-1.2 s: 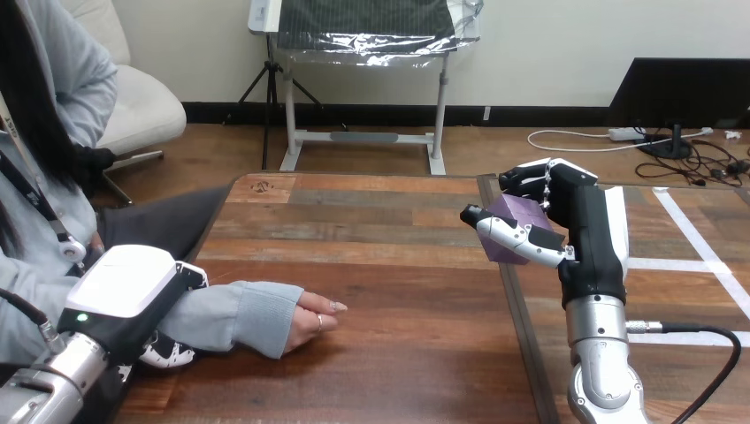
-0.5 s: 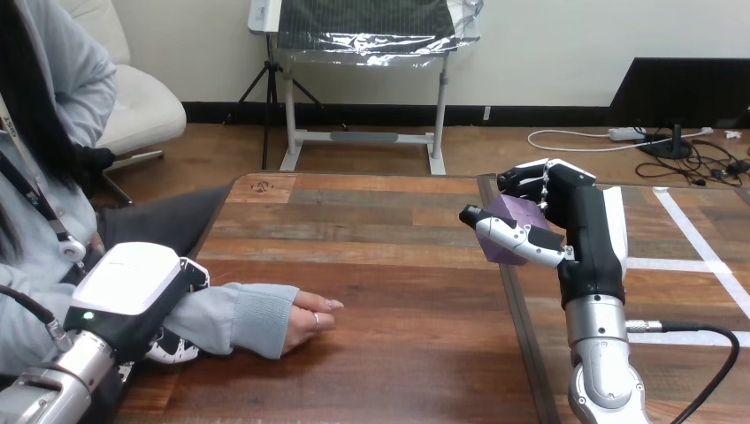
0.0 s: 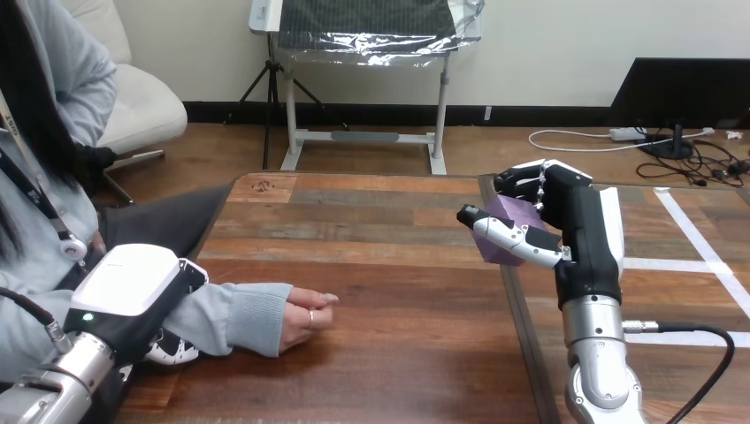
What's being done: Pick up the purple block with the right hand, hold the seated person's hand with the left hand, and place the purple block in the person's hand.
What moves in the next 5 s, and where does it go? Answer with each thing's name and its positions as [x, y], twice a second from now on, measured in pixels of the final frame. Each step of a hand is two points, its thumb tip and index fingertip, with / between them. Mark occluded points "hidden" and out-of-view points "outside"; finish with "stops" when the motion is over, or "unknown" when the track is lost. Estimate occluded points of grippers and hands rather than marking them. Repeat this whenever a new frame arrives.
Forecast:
purple block: [509, 230] [500, 231] [492, 235] [485, 238] [465, 242] [449, 251] [433, 260] [420, 270] [412, 278] [406, 282] [404, 282]
left robot hand: [198, 353]/[202, 290] [199, 353]/[203, 292] [211, 353]/[212, 293] [230, 356]/[227, 289] [248, 354]/[240, 285] [258, 344]/[248, 274] [267, 335]/[256, 263] [274, 330]/[263, 257] stops
right robot hand: [459, 213]/[497, 185] [452, 216]/[489, 186] [444, 220]/[479, 189] [436, 223]/[471, 192] [417, 228]/[451, 197] [401, 239]/[434, 205] [384, 250]/[417, 214] [368, 263]/[402, 224] [355, 276]/[390, 233] [348, 281]/[380, 235] [344, 280]/[377, 235]
human hand: [339, 299]/[332, 313] [340, 292]/[349, 320] [350, 286]/[373, 343] [364, 278]/[393, 346] [374, 269]/[407, 341] [378, 246]/[420, 325] [383, 222]/[433, 309] [390, 212]/[442, 303] [399, 231]/[437, 306] [405, 249]/[427, 305] [405, 251]/[426, 307]

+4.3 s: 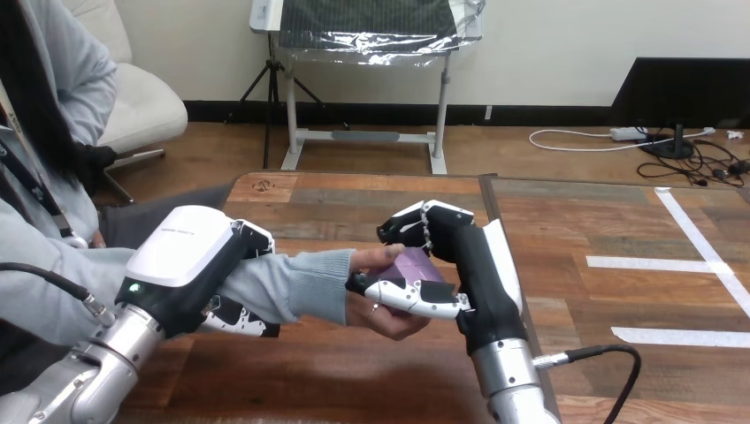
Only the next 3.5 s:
left robot hand: [279, 330]/[268, 259] [279, 329]/[269, 258] [280, 328]/[269, 257] [280, 327]/[270, 256] [281, 324]/[271, 254] [289, 319]/[287, 248] [306, 314]/[312, 227] [315, 321]/[317, 201]
right robot hand: [349, 281]/[381, 235] [346, 281]/[378, 235] [342, 280]/[375, 235] [340, 280]/[373, 235] [340, 280]/[372, 233] [337, 286]/[366, 227] [335, 295]/[366, 211] [347, 281]/[390, 187]
human hand: [404, 248]/[428, 305] [405, 250]/[426, 306] [405, 252]/[425, 308] [405, 255]/[425, 310] [405, 257]/[428, 317] [406, 257]/[431, 330] stops

